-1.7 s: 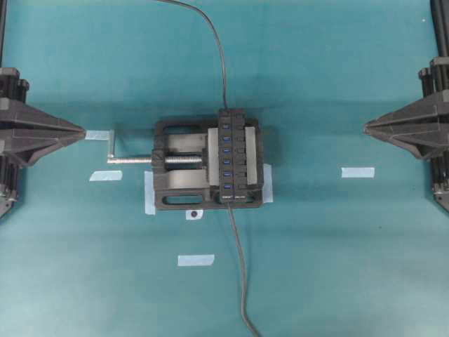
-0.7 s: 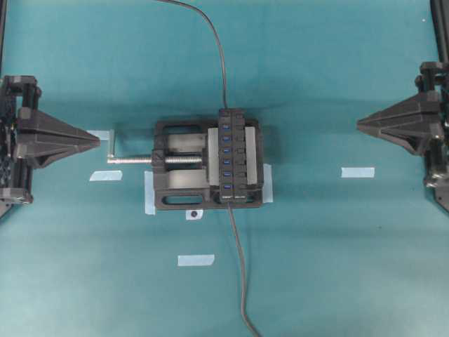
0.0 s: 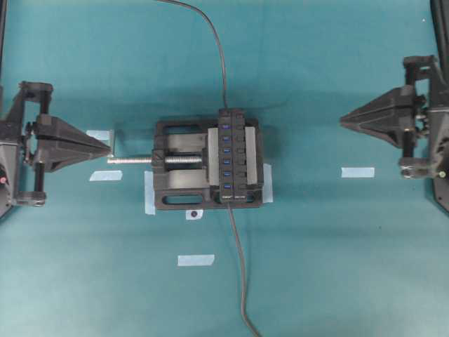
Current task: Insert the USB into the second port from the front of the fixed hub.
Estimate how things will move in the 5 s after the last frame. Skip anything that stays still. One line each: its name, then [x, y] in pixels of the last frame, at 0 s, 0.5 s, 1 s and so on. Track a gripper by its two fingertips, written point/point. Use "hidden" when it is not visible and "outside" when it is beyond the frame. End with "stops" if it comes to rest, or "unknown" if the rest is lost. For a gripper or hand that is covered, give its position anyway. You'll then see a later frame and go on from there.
right gripper: [340, 119]/[340, 124] [319, 119]/[319, 123] [296, 117]/[296, 122] [271, 113]/[271, 118] [254, 113]/[254, 119] [240, 111]/[240, 120] [235, 107]/[235, 124] [233, 101]/[233, 127] [232, 100]/[232, 128] [226, 100]/[226, 128] [224, 103]/[224, 124]

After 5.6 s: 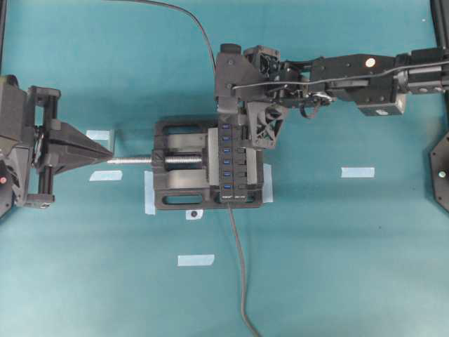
black USB plug with cable: [225, 113] [225, 113] [225, 112] [224, 110] [224, 112] [225, 117] [225, 127] [224, 141] [224, 155] [225, 165] [226, 168]
right gripper: [224, 107]/[224, 118] [224, 109]/[224, 117] [223, 108]/[223, 116] [222, 107]/[222, 114] [222, 109]/[222, 117] [223, 113]/[223, 121] [222, 124]/[222, 132] [221, 137]/[221, 145] [222, 151]/[222, 159] [223, 161]/[223, 169] [224, 165]/[224, 172]

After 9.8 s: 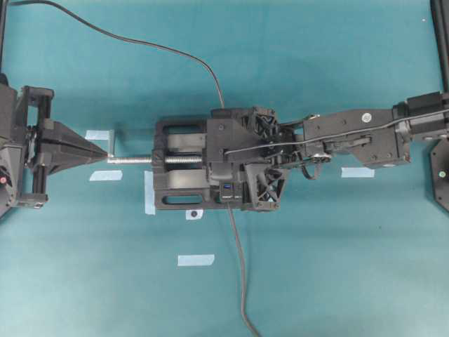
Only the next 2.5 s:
right gripper: [225, 168]/[225, 176] [225, 168]/[225, 177] [225, 160]/[225, 186] [228, 159]/[228, 186] [231, 158]/[231, 185] [234, 157]/[234, 185]

